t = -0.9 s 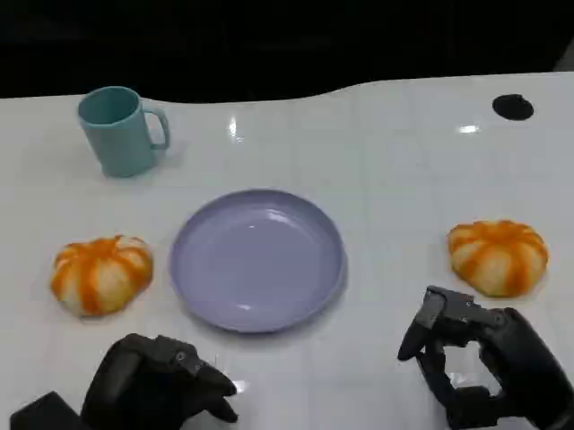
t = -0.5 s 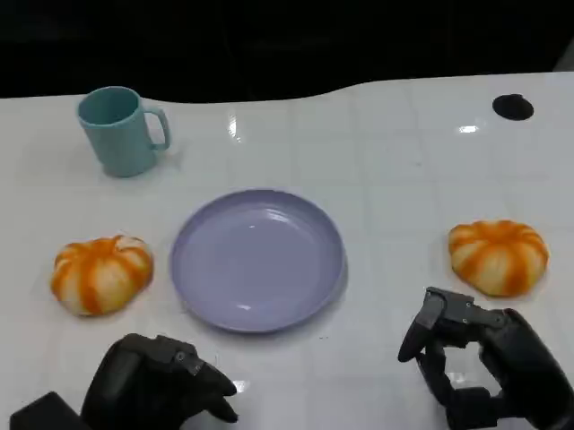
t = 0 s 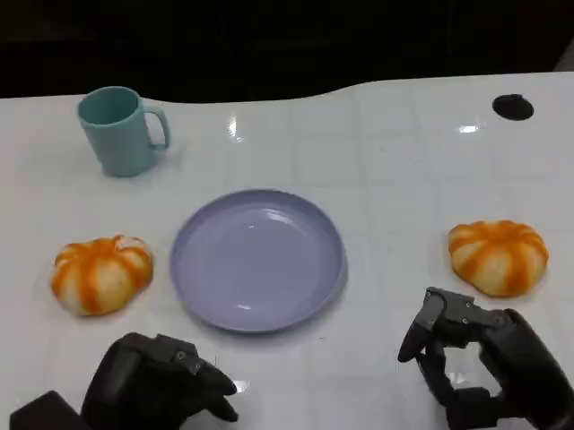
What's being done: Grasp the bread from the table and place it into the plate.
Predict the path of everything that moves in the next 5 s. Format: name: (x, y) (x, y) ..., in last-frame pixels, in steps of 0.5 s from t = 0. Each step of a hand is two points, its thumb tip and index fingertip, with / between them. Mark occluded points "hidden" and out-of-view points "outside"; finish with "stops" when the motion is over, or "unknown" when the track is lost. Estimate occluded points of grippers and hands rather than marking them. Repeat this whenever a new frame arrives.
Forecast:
orange striped bread: (498, 257) (498, 257) (498, 257) (498, 257) (498, 257) (498, 258) (497, 260) (491, 263) (482, 255) (436, 247) (390, 246)
hand on the right: (430, 344)/(400, 359) (431, 342)/(399, 358) (439, 300)/(389, 292) (460, 306)/(420, 254) (477, 310)/(442, 233) (488, 311)/(454, 239) (493, 309)/(463, 250) (481, 301)/(456, 257) (469, 297)/(448, 261) (429, 292)/(407, 258) (389, 289)/(364, 252)

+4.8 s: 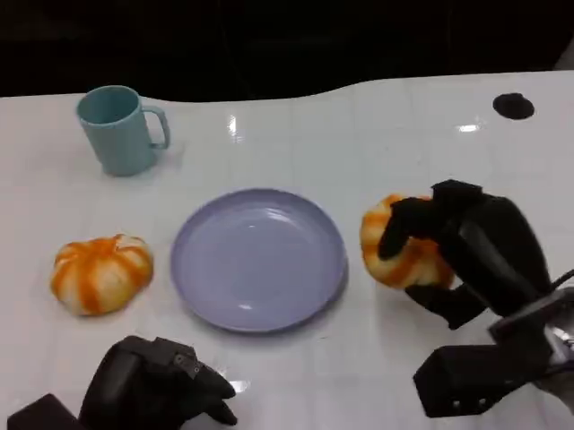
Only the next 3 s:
orange striped bread: (409, 242) (362, 252) (314, 262) (267, 271) (277, 269) (287, 266) (287, 266)
hand on the right: (405, 289)/(383, 256) (364, 288)/(335, 246) (323, 286)/(288, 236) (282, 285)/(240, 227) (307, 291)/(271, 224) (332, 297)/(301, 221) (396, 298)/(356, 277)

